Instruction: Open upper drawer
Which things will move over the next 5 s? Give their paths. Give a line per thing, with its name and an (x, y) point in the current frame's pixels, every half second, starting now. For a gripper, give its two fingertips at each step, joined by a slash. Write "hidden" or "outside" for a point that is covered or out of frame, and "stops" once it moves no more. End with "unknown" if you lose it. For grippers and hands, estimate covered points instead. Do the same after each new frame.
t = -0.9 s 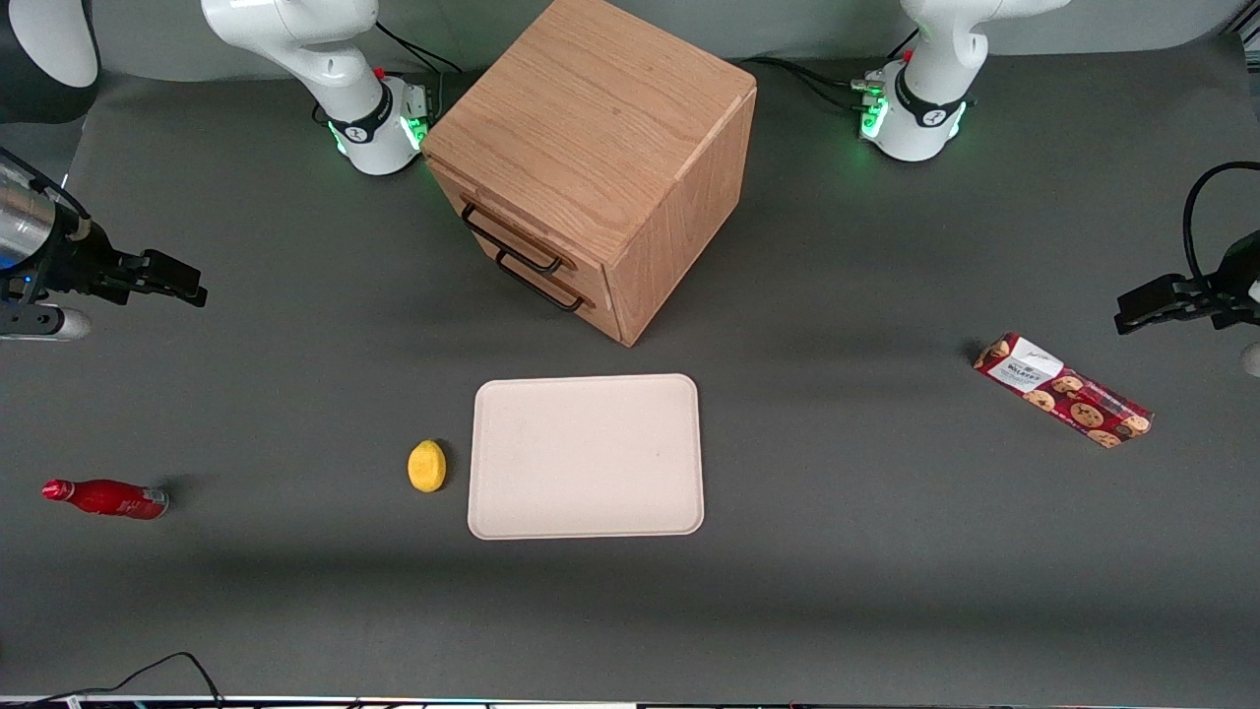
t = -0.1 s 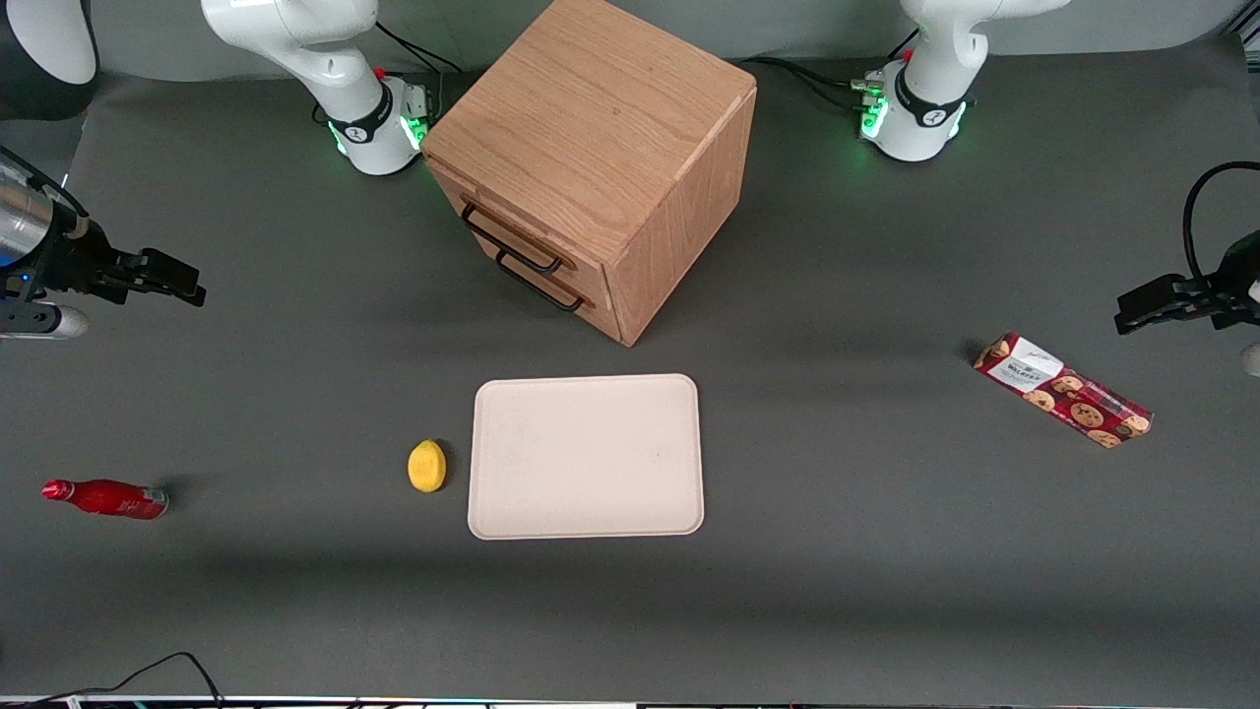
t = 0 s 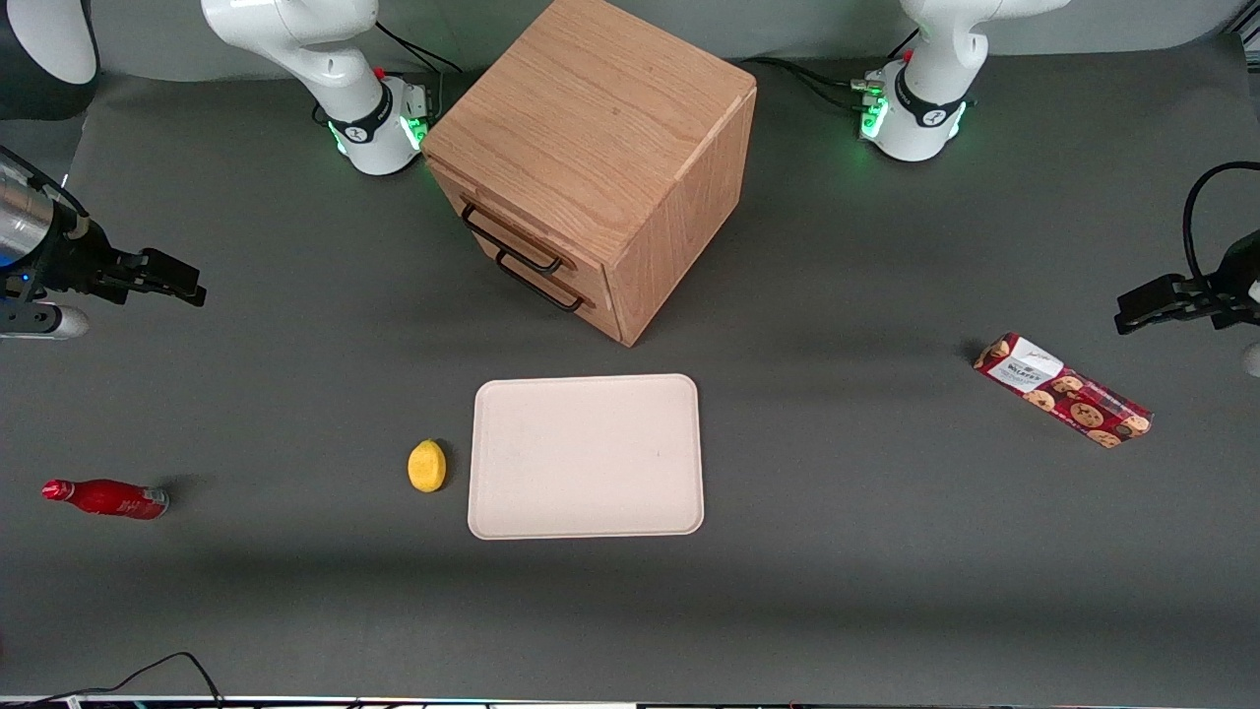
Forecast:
gripper: (128, 297)/(200, 300) (167, 291)/(240, 286) (277, 255)/(352, 233) (388, 210)/(453, 174) (421, 212)/(477, 168) (428, 245)/(476, 201) (446, 269)/(490, 228) (466, 273)/(510, 234) (471, 282)/(512, 242) (475, 287)/(512, 242) (475, 294)/(509, 247)

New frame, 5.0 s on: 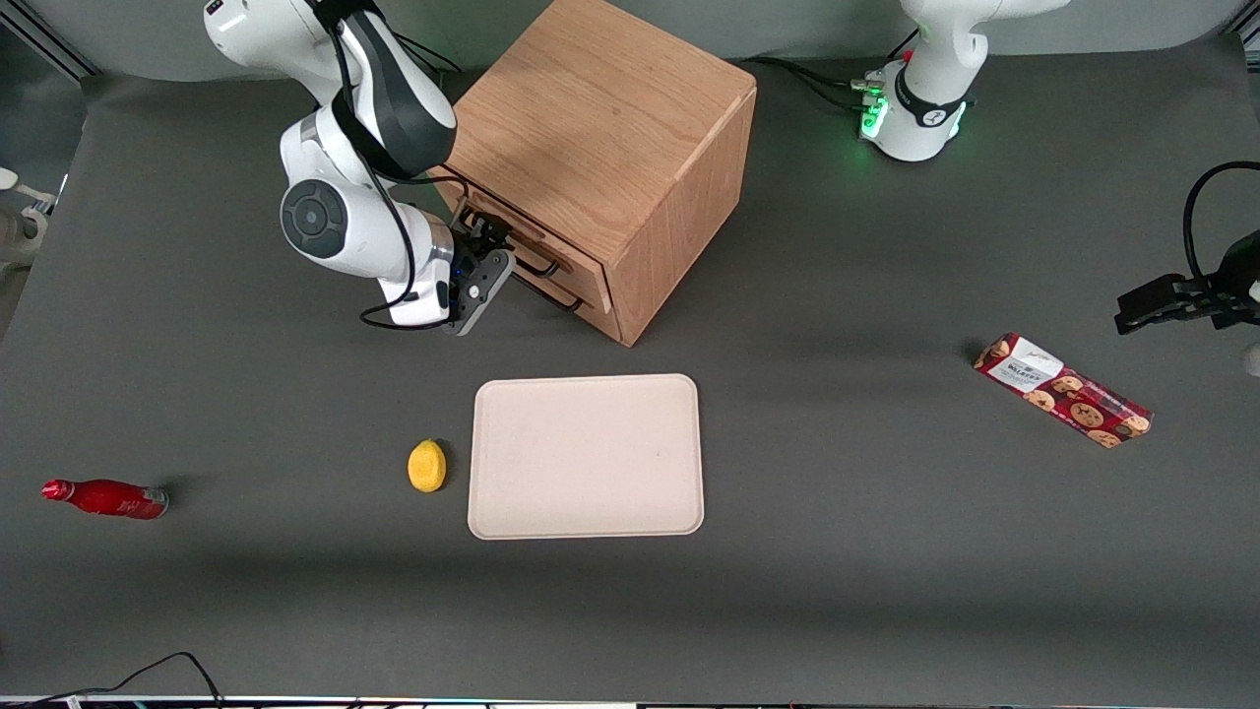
wooden upper drawer: (571, 177) (557, 195) (539, 216) (519, 240) (503, 260) (491, 274) (482, 284) stops
gripper: (474, 295)/(508, 248) (459, 317)/(491, 268) (441, 342)/(471, 291) (414, 372)/(443, 320) (393, 395)/(421, 341) (379, 413)/(407, 359) (366, 427)/(394, 372) (365, 429)/(393, 374) (349, 404)/(378, 347) (308, 369)/(344, 309) (270, 299)/(332, 259)

